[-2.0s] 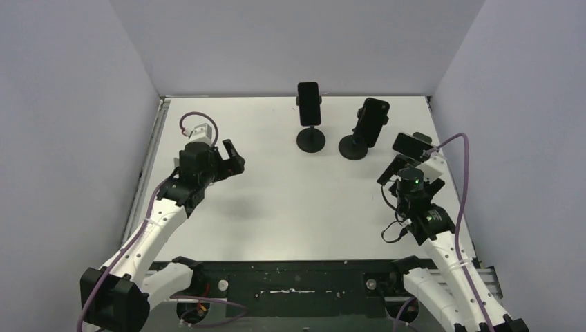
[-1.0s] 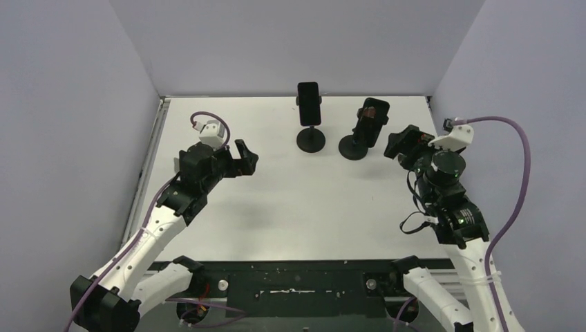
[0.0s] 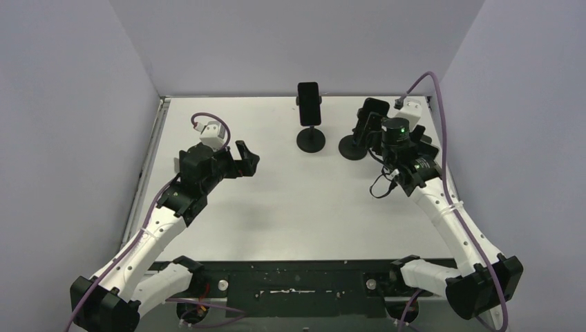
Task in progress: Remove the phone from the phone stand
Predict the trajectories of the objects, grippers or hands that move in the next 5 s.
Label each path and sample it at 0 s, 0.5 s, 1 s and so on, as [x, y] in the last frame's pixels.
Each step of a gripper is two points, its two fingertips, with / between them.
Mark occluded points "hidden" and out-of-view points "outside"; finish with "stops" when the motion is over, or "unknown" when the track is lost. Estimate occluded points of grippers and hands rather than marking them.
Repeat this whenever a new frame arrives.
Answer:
black smartphone: [371, 122] [371, 122] [371, 122] [371, 122] [371, 122] [371, 122] [366, 131] [365, 140] [364, 150] [367, 158] [368, 162]
black phone stand with round base: [361, 135] [361, 135] [361, 135] [361, 135] [361, 135] [361, 135] [357, 148] [355, 164] [353, 179] [354, 183] [354, 185]
robot's left gripper: [232, 157]/[258, 157] [232, 157]/[258, 157] [233, 157]/[258, 157] [233, 157]/[259, 157] [234, 157]/[259, 158] [234, 158]/[259, 158] [234, 158]/[259, 158] [234, 158]/[259, 158] [234, 158]/[259, 158] [267, 162]/[288, 168] [310, 143]/[329, 147]
robot's right gripper: [366, 134]/[397, 142] [358, 132]/[388, 140] [357, 128]/[386, 136] [354, 128]/[383, 135] [355, 129]/[380, 136] [357, 130]/[380, 135] [355, 142]/[380, 144] [356, 152]/[381, 152] [351, 165]/[376, 160] [354, 173]/[378, 168] [356, 177]/[379, 172]

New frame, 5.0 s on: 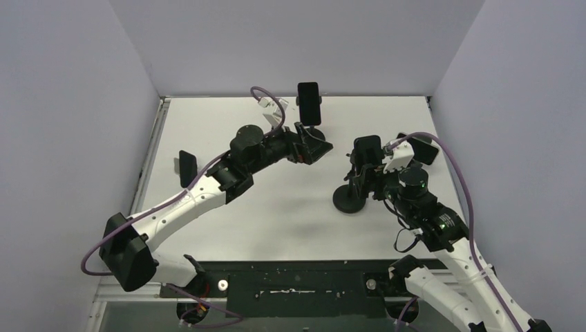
black smartphone: [368, 162] [369, 165] [369, 165] [369, 166] [363, 168] [335, 172] [310, 183] [310, 189] stops
black phone stand with round base: [354, 185] [354, 186] [354, 186] [353, 186] [346, 185] [317, 188] [299, 199] stops
robot's left gripper: [313, 141]/[332, 145] [344, 138]/[362, 141] [358, 146]/[370, 149] [365, 149]/[367, 150] [362, 149]/[365, 150] [329, 157]/[331, 157] [300, 167]/[302, 168] [300, 172]/[302, 173] stops
robot's right gripper: [356, 178]/[379, 172] [356, 180]/[380, 175] [357, 181]/[380, 175] [357, 181]/[380, 175] [351, 179]/[379, 170] [345, 170]/[371, 160] [330, 169]/[351, 160] [324, 181]/[344, 169] [325, 194]/[343, 181] [333, 174]/[356, 162] [320, 164]/[350, 150]

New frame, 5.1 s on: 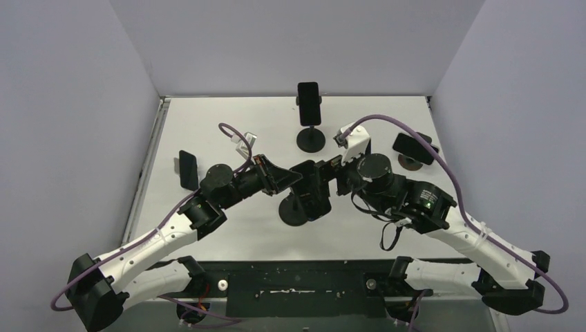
robot's right gripper: [311, 176]/[341, 159] [307, 188]/[341, 175] [307, 196]/[339, 181] [296, 208]/[325, 187] [301, 203]/[327, 184] [300, 207]/[325, 185] [301, 207]/[325, 184] [299, 206]/[324, 183] [299, 204]/[325, 185] [299, 204]/[324, 185] [300, 203]/[321, 187]

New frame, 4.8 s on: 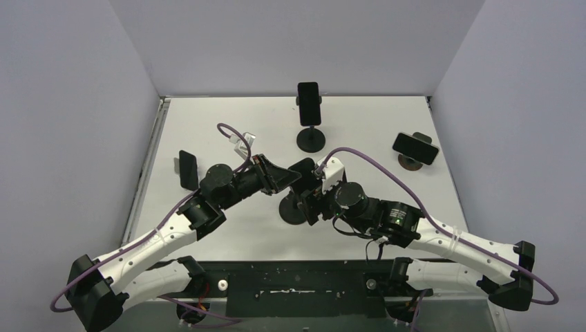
robot's left gripper: [297, 173]/[300, 174] [288, 179]/[299, 178] [284, 180]/[294, 181] [291, 184]/[297, 186] [296, 185]/[298, 186] [295, 185]/[298, 186] [294, 185]/[297, 186] [294, 185]/[297, 186] [294, 185]/[297, 186] [291, 185]/[295, 187] [290, 188]/[295, 190]
robot's right gripper: [300, 203]/[321, 187] [300, 203]/[320, 187] [300, 202]/[321, 187] [300, 202]/[321, 188] [300, 203]/[322, 188] [299, 195]/[326, 177] [295, 161]/[326, 150] [287, 171]/[316, 158] [286, 175]/[314, 163] stops

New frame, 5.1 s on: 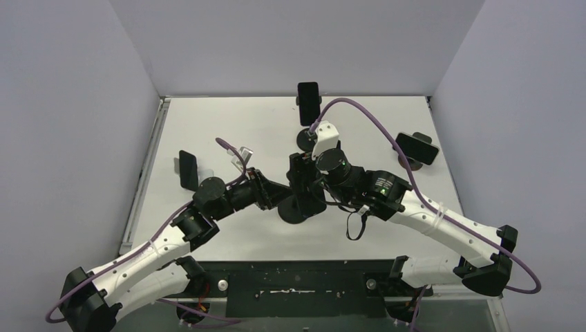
robot's left gripper: [291, 188]/[295, 190] [292, 187]/[298, 190] [295, 188]/[297, 189] [295, 187]/[298, 188] [295, 187]/[297, 188] [293, 187]/[295, 188] [293, 187]/[295, 188] [292, 186]/[295, 188] [280, 184]/[290, 189] [287, 183]/[293, 187] [292, 184]/[296, 186]

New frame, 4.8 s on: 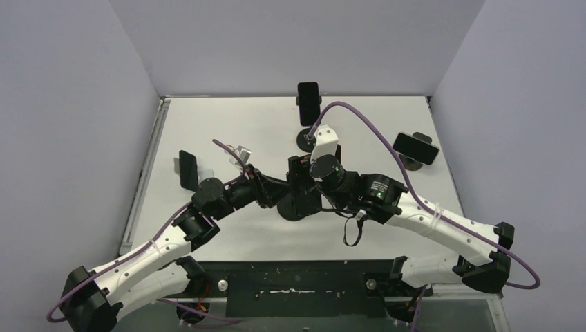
black smartphone: [305, 187] [305, 187] [305, 189] [305, 191] [305, 193] [305, 194] [305, 194] [305, 196] [305, 197] [304, 198] [303, 202]
black phone stand with round base: [297, 197] [297, 197] [296, 197] [296, 197] [296, 198] [295, 198] [295, 198] [295, 199] [294, 201] [294, 203] [294, 209]
robot's left gripper: [290, 183]/[295, 186] [292, 185]/[295, 187] [292, 187]/[293, 189] [291, 187]/[292, 189] [291, 189]/[291, 191] [291, 190]/[291, 191] [291, 190]/[291, 192] [292, 192]/[292, 194] [293, 192]/[293, 193] [292, 193]/[292, 195] [290, 196]/[290, 196]
robot's right gripper: [290, 176]/[315, 168] [290, 177]/[315, 169] [290, 179]/[315, 171] [290, 180]/[314, 172] [290, 182]/[314, 174] [291, 184]/[314, 175] [290, 185]/[313, 175] [291, 186]/[314, 176] [293, 187]/[315, 177] [292, 188]/[313, 177] [291, 194]/[311, 181]

